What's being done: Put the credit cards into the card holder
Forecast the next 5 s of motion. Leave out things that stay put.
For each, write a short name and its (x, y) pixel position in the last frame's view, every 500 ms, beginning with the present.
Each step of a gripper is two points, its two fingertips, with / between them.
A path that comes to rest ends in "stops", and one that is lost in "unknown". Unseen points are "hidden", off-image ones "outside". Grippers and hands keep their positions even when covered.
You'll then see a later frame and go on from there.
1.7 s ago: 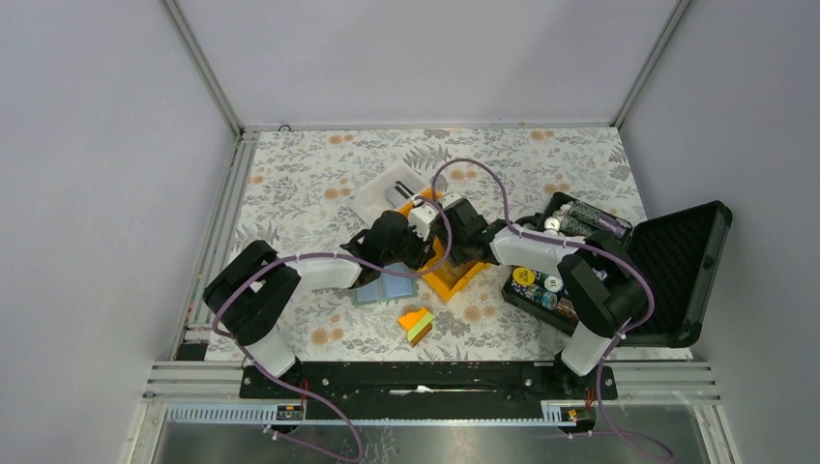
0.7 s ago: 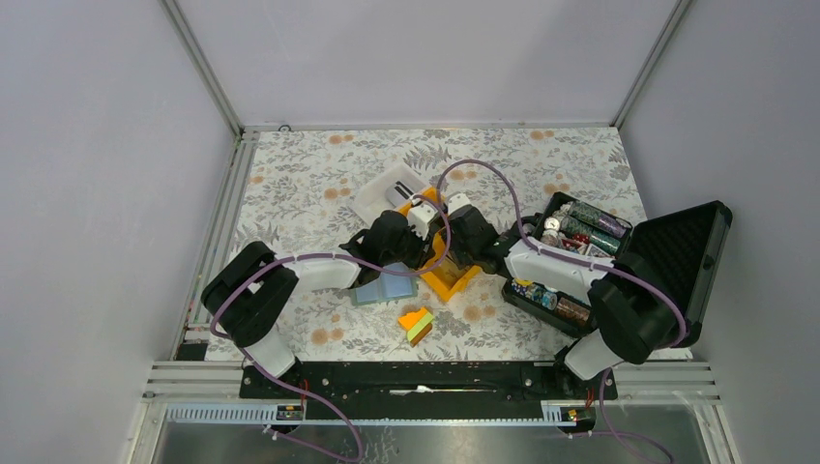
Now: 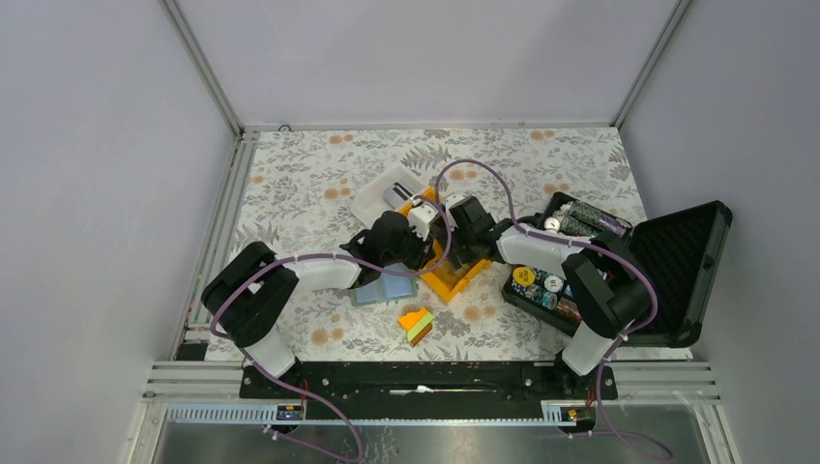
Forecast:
silver credit card: (398, 195) (398, 194) (397, 194) (400, 195) (401, 196) hidden hidden hidden hidden hidden (383, 224)
silver credit card with black stripe: (395, 197) (395, 197) (395, 196) (397, 198) (398, 199) hidden hidden hidden hidden hidden (383, 229)
robot's left gripper: (427, 247)/(434, 253) (427, 248)/(434, 253) (427, 247)/(434, 252) (430, 245)/(436, 250) (428, 248)/(434, 254) (425, 232)/(444, 244) (383, 196)/(415, 204) (392, 215)/(417, 221) (395, 234)/(409, 236) (384, 231)/(414, 234) (334, 233)/(364, 225)
robot's right gripper: (452, 261)/(473, 248) (454, 260)/(468, 251) (463, 254)/(466, 252) (467, 251)/(467, 251) (472, 239)/(472, 239) (458, 236)/(483, 226) (471, 252)/(503, 253) (466, 265)/(490, 268) (478, 248)/(499, 248) (480, 217)/(515, 216) (424, 219)/(452, 202)

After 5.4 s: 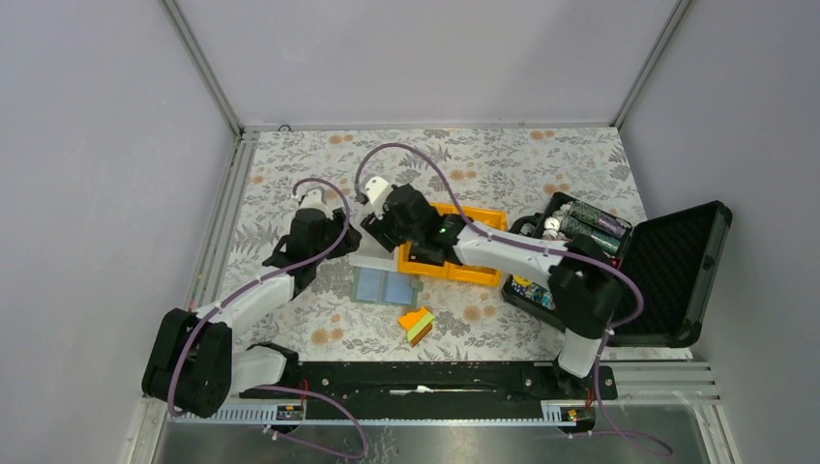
silver credit card: hidden hidden hidden hidden (386, 222) (388, 218) (388, 219) (388, 220) (409, 249) (397, 288) (400, 292)
robot's left gripper: (343, 238)/(359, 234) (337, 243)/(348, 239) (312, 242)/(322, 235) (310, 241)/(319, 234) (309, 244)/(318, 237) (308, 242)/(316, 235) (313, 239)/(320, 234) (334, 234)/(341, 229) (354, 253)/(368, 247) (341, 281)/(361, 271) (357, 275)/(371, 269)
robot's right gripper: (378, 233)/(394, 213) (374, 238)/(383, 221) (377, 243)/(384, 227) (380, 236)/(384, 223) (382, 229)/(383, 226) (384, 220)/(384, 220) (382, 212)/(382, 212) (396, 197)/(396, 197) (413, 238)/(413, 238) (396, 279)/(396, 279) (400, 284)/(400, 284)

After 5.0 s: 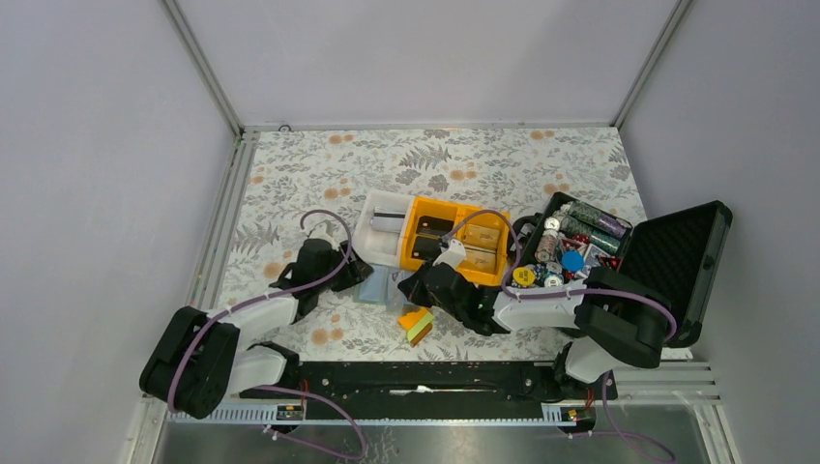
silver credit card: (400, 292) (404, 290) (404, 288) (403, 287) (401, 286) (400, 286) (397, 287) (390, 285) stops
robot's right gripper: (400, 284)/(400, 284) (405, 284)/(405, 284) (410, 280)/(410, 280) (405, 279)/(405, 279) (404, 277)/(404, 277) (403, 277)/(403, 277) (401, 280)/(401, 280) (395, 279)/(395, 279) (391, 279)/(395, 280) (390, 281)/(404, 283) (379, 279)/(394, 280)

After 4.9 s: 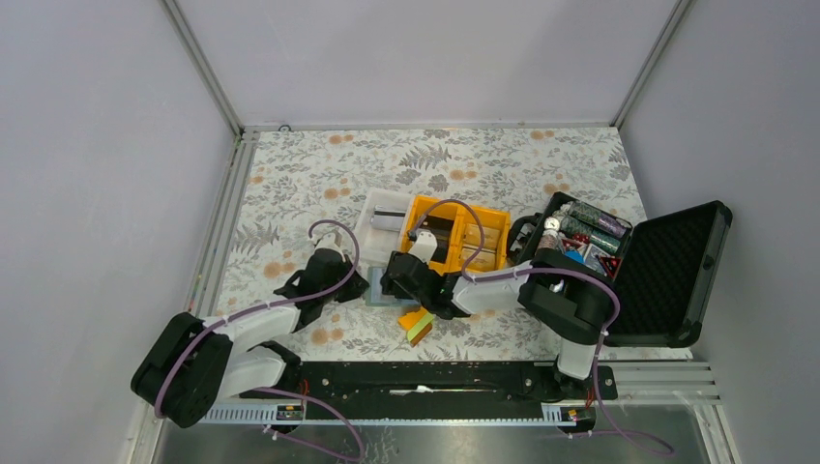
robot's left gripper: (366, 284)/(368, 284) (367, 284)/(368, 283) (348, 277)/(368, 270) (331, 239)/(350, 231) (344, 229)/(358, 225) (351, 224)/(357, 222) (351, 223)/(355, 221) (341, 223)/(345, 221) (340, 223)/(344, 221) (339, 218)/(343, 217) (344, 219)/(350, 216)
robot's right gripper: (382, 280)/(397, 281) (375, 279)/(395, 280) (374, 268)/(403, 261) (370, 232)/(396, 212) (377, 236)/(395, 211) (381, 230)/(394, 208) (384, 222)/(393, 207) (389, 214)/(391, 210) (391, 209)/(392, 206) (390, 205)/(391, 204) (392, 202)/(392, 202)

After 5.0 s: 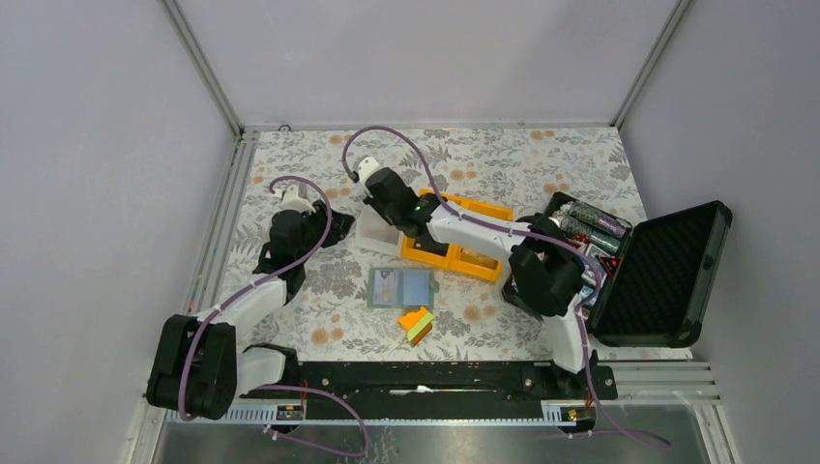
silver credit card with black stripe: hidden (409, 190) (394, 200) (389, 205) (389, 203) stops
silver credit card with black stripe: hidden hidden hidden hidden hidden hidden (391, 203) (385, 224) stops
robot's left gripper: (344, 219)/(352, 216) (357, 214)/(373, 211) (363, 195)/(378, 196) (364, 196)/(378, 198) (371, 193)/(376, 194) (372, 191)/(376, 192) (375, 192)/(377, 193) (379, 186)/(381, 187) (380, 189)/(382, 189) (389, 197)/(391, 197) (371, 192)/(381, 194)
robot's right gripper: (392, 203)/(392, 202) (410, 190)/(410, 190) (399, 197)/(399, 197) stops

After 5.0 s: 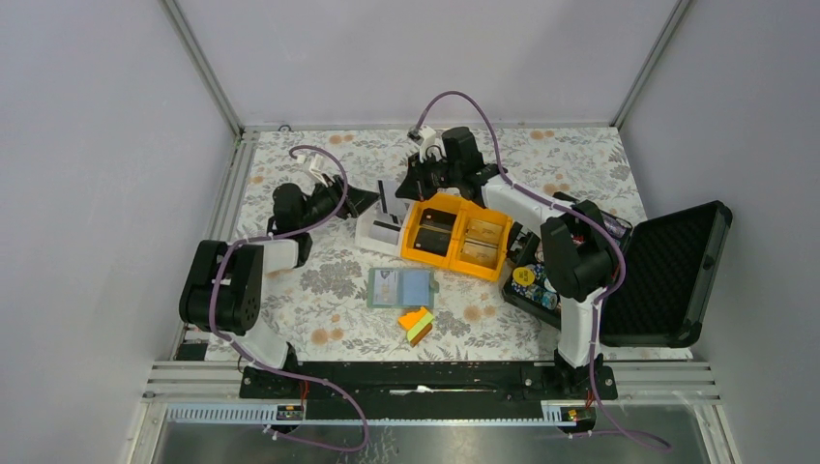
silver credit card with black stripe: (391, 196) (387, 194) (385, 195) (383, 197) (369, 195) (363, 205) (386, 245) (394, 282) (392, 292) (395, 289) (393, 285)
silver credit card with black stripe: hidden hidden hidden (391, 192) (402, 187) (395, 202) (390, 222) stops
robot's left gripper: (369, 192)/(379, 193) (371, 198)/(379, 200) (377, 203)/(380, 204) (378, 203)/(378, 204) (365, 201)/(365, 201) (361, 211)/(361, 211) (385, 251)/(385, 251) (388, 288)/(389, 288) (387, 297)/(388, 296) (389, 292)/(389, 291) (389, 287)/(389, 287)
robot's right gripper: (396, 194)/(396, 194) (393, 192)/(393, 192) (392, 193)/(392, 193) (396, 188)/(396, 188) (405, 185)/(405, 185) (396, 197)/(398, 197) (404, 206)/(426, 204) (420, 249)/(440, 245) (417, 284)/(439, 277) (427, 284)/(447, 279) (436, 277)/(443, 275)

